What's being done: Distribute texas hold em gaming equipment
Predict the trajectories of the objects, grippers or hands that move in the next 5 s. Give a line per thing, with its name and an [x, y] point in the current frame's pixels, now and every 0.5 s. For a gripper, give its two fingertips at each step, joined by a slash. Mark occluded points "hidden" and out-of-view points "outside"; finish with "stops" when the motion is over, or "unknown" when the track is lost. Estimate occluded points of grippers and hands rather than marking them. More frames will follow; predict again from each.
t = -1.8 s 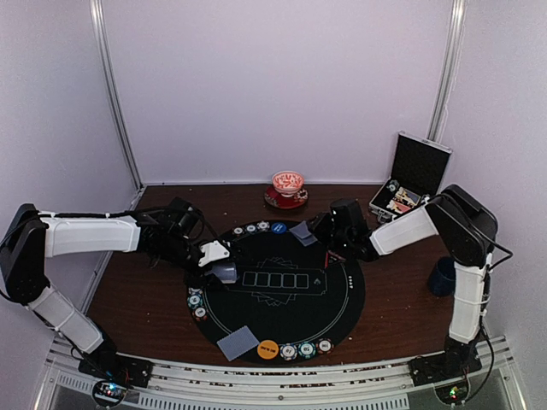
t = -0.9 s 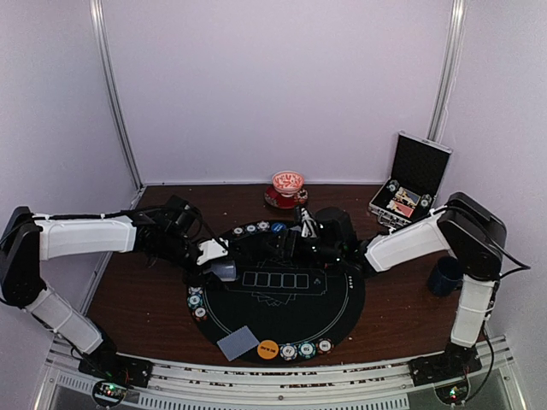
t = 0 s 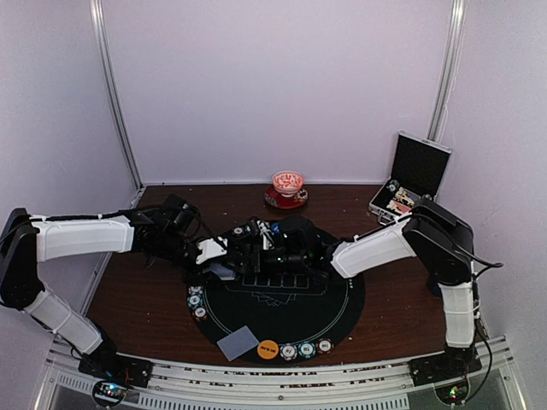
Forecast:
blue-backed playing card: [223, 269] [224, 269] [225, 269] [229, 269] [237, 268] [248, 262] [265, 268] [251, 307] [239, 331] [236, 340] [235, 344]
robot's right gripper: [223, 264]/[236, 267] [217, 268]/[232, 270] [223, 267]/[234, 269] [232, 265]/[239, 266] [239, 265]/[239, 265] [251, 259]/[251, 259] [269, 264]/[269, 264] [255, 311]/[255, 311] [237, 330]/[237, 330] [235, 334]/[235, 334] [238, 338]/[241, 336]

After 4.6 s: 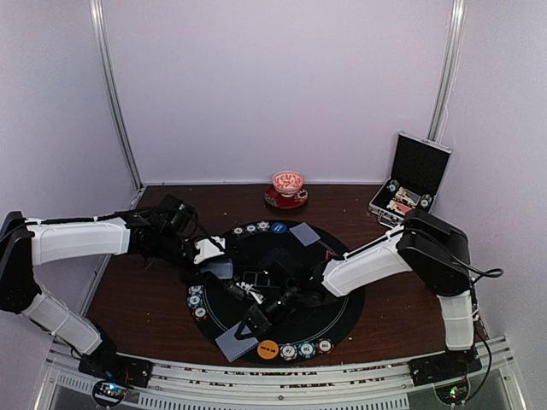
blue-backed playing card: hidden hidden hidden hidden hidden hidden [222, 267] [227, 267] [243, 259] [249, 236] [234, 245]
robot's right gripper: [237, 336]/[237, 336] [239, 338]/[244, 336] [242, 324]/[249, 320] [239, 292]/[251, 288] [230, 268]/[243, 270] [220, 259]/[232, 264] [217, 265]/[226, 268] [232, 260]/[235, 261] [243, 258]/[243, 258] [258, 230]/[258, 230] [236, 244]/[236, 244]

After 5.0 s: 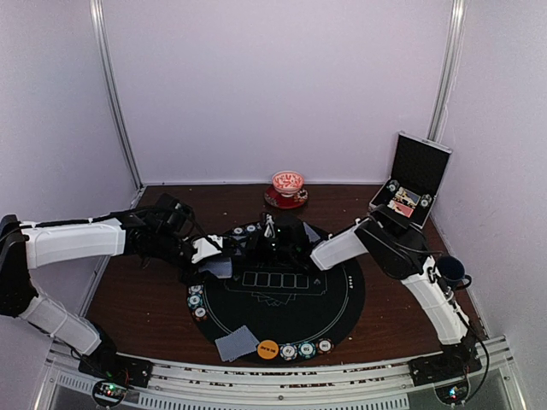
robot's right gripper: [236, 244]/[236, 244] [217, 245]/[217, 245] [216, 244]/[219, 246] [223, 247]/[229, 251] [221, 246]/[232, 251] [224, 246]/[241, 251] [226, 250]/[243, 254] [218, 252]/[236, 256] [214, 251]/[231, 254] [232, 243]/[252, 247] [249, 243]/[265, 246]

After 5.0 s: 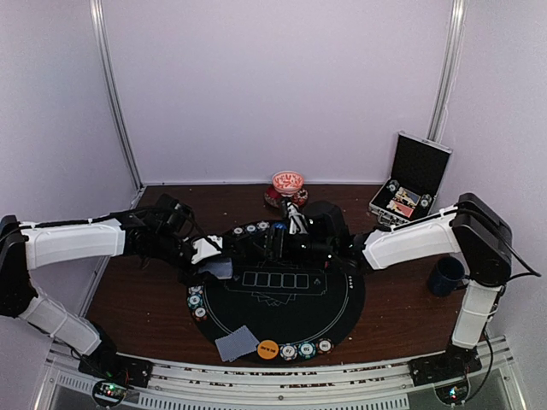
deck of blue-backed cards: [218, 268] [218, 270] [217, 271] [217, 272] [217, 272] [217, 272] [217, 272] [207, 257] [199, 241] [193, 240] [188, 245]
blue-backed court card: hidden hidden [218, 271] [219, 271] [219, 272] [226, 272] [248, 260] [275, 234] hidden hidden hidden
robot's left gripper: [221, 262]/[220, 283] [221, 264]/[221, 285] [221, 264]/[221, 285] [221, 266]/[220, 287] [220, 266]/[220, 287] [220, 266]/[220, 286] [220, 266]/[220, 286] [212, 259]/[214, 279] [201, 239]/[204, 258] [197, 236]/[201, 255] [190, 243]/[193, 261]
robot's right gripper: [249, 243]/[265, 246] [227, 259]/[242, 260] [218, 257]/[232, 260] [217, 266]/[232, 267] [220, 267]/[230, 268] [230, 266]/[236, 267] [251, 263]/[251, 263] [286, 229]/[286, 229] [262, 239]/[262, 239] [240, 264]/[240, 264] [230, 273]/[230, 272]

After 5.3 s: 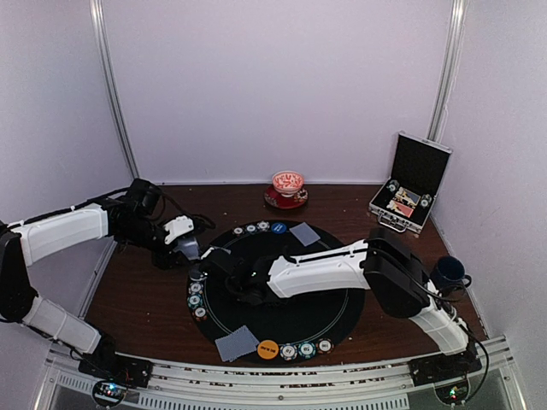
deck of blue-backed cards: [185, 248] [189, 243] [192, 237] [192, 234] [191, 233] [191, 233] [191, 233] [191, 231] [188, 224] stops
blue-backed court card: hidden [234, 274] [231, 277] [223, 280] [220, 280] [220, 281] [219, 281] [218, 282] hidden hidden hidden
robot's left gripper: [187, 246]/[191, 264] [187, 248]/[191, 267] [193, 234]/[197, 253] [192, 232]/[196, 250] [192, 231]/[197, 250] [192, 231]/[197, 250] [192, 231]/[197, 250] [192, 230]/[197, 249] [188, 222]/[194, 240] stops
robot's right gripper: [226, 277]/[228, 275] [230, 278]/[231, 277] [236, 288]/[237, 288] [219, 290]/[222, 287] [219, 294]/[224, 289] [216, 298]/[224, 287] [214, 295]/[224, 282] [204, 287]/[225, 268] [210, 283]/[234, 268] [208, 283]/[235, 269] [214, 278]/[242, 265]

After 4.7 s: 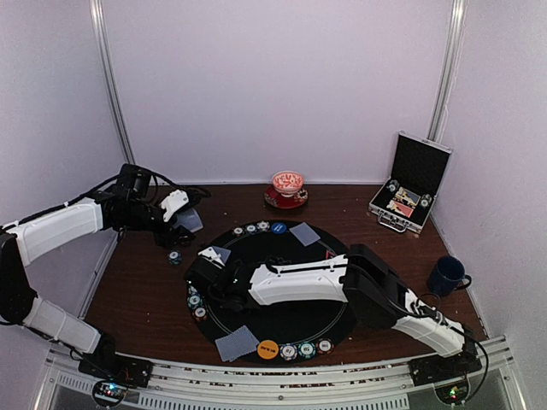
deck of blue-backed cards: [188, 220] [188, 220] [188, 220] [189, 220] [197, 231] [203, 250] [202, 257] stops
blue-backed playing card: hidden hidden hidden hidden hidden hidden [203, 256] [204, 259] [211, 259] [224, 257] [257, 237]
robot's left gripper: [187, 220]/[194, 237] [187, 220]/[194, 237] [187, 220]/[194, 237] [189, 220]/[195, 237] [199, 230]/[203, 249] [208, 246]/[209, 267] [210, 250]/[210, 272] stops
robot's right gripper: [208, 282]/[236, 268] [215, 277]/[243, 265] [216, 276]/[245, 264] [225, 245]/[261, 231] [228, 249]/[259, 240] [218, 249]/[243, 247] [212, 249]/[233, 250] [205, 255]/[224, 258] [218, 252]/[233, 255] [233, 255]/[233, 255] [262, 237]/[262, 237]

